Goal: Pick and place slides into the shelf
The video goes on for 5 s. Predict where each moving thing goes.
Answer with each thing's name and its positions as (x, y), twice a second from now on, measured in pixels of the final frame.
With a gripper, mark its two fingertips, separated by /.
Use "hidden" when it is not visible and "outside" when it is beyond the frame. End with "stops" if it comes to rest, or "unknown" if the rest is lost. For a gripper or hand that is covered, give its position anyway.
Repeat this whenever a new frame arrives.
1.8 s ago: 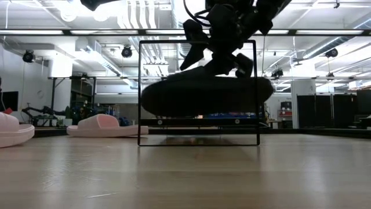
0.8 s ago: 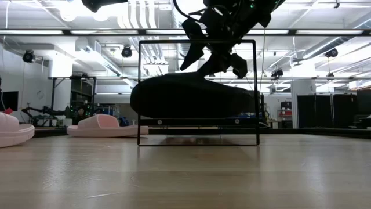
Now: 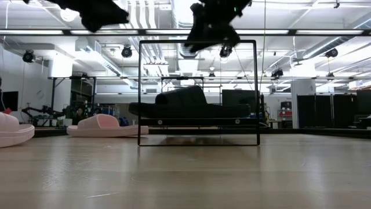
robot's left gripper: (127, 20)/(127, 14) (126, 64)/(127, 58) (126, 49)/(126, 44) (120, 45)/(120, 41) (120, 45)/(120, 41) (121, 46)/(120, 42) (121, 47)/(120, 44) stops
robot's right gripper: (190, 52)/(186, 46) (205, 39)/(204, 39) (217, 70)/(220, 72) (237, 85)/(243, 90) (240, 98)/(247, 105) (239, 102)/(246, 111) (239, 104)/(246, 113) (239, 104)/(245, 114) (238, 105)/(243, 115) (240, 108)/(242, 113) (242, 109)/(243, 111)

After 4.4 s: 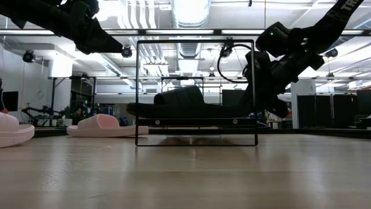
black metal shelf: (197, 93) (194, 93) (190, 92) (186, 91) (181, 91) (179, 90) stops
robot's left gripper: (121, 48)/(121, 44) (121, 48)/(121, 45) (121, 49)/(121, 46) (121, 49)/(121, 46) (121, 49)/(121, 46) (122, 46)/(122, 43) (122, 45)/(122, 42) (124, 42)/(125, 38) (127, 38)/(128, 34) (128, 35)/(128, 31) outside
robot's right gripper: (238, 106)/(242, 112) (242, 110)/(243, 112) (241, 100)/(241, 102) (247, 100)/(248, 102) (251, 92)/(252, 95) (261, 91)/(262, 94) (254, 86)/(255, 89) (236, 12)/(235, 14) outside outside outside

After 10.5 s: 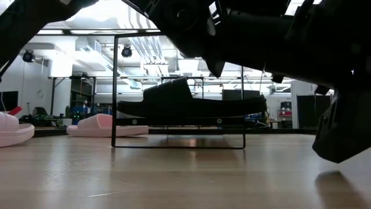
black slide sandal: hidden (347, 35) hidden hidden hidden hidden (192, 7) (190, 26) (188, 61) (183, 80) (181, 87)
robot's left gripper: outside outside outside outside outside outside outside (168, 12)/(168, 12) (174, 46)/(174, 46) (172, 61)/(172, 61) (171, 70)/(171, 70)

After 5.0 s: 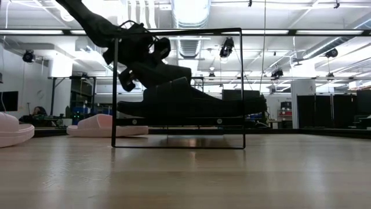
black slide sandal: (181, 87) (183, 93) (184, 96) (185, 99) (185, 101) hidden hidden hidden hidden hidden hidden
robot's left gripper: (171, 70)/(171, 70) (173, 78)/(173, 78) (175, 78)/(171, 81) (178, 80)/(168, 83) (173, 89)/(162, 91) (168, 70)/(157, 70) (154, 27)/(146, 23) (141, 25)/(133, 23) (139, 30)/(133, 28) (138, 34)/(132, 33) (139, 36)/(133, 34)
robot's right gripper: outside outside outside outside outside outside (219, 11)/(218, 9) (207, 56)/(201, 53) (198, 81)/(192, 78) (194, 86)/(186, 82) (190, 96)/(180, 89)

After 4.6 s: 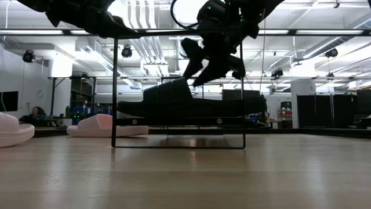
robot's left gripper: (138, 34)/(132, 33) (139, 36)/(133, 34) (140, 38)/(134, 37) (140, 38)/(134, 37) (140, 38)/(134, 37) (140, 38)/(134, 37) (140, 38)/(134, 37) (140, 38)/(134, 37) (140, 39)/(134, 38) (129, 70)/(133, 68) (110, 104)/(118, 102)
robot's right gripper: (193, 86)/(184, 80) (189, 98)/(179, 91) (182, 97)/(178, 94) (180, 95)/(180, 95) (181, 94)/(181, 94) (181, 93)/(181, 93) (183, 94)/(182, 93) (188, 95)/(179, 91) (198, 87)/(186, 84) (199, 65)/(193, 63) (202, 58)/(197, 57)

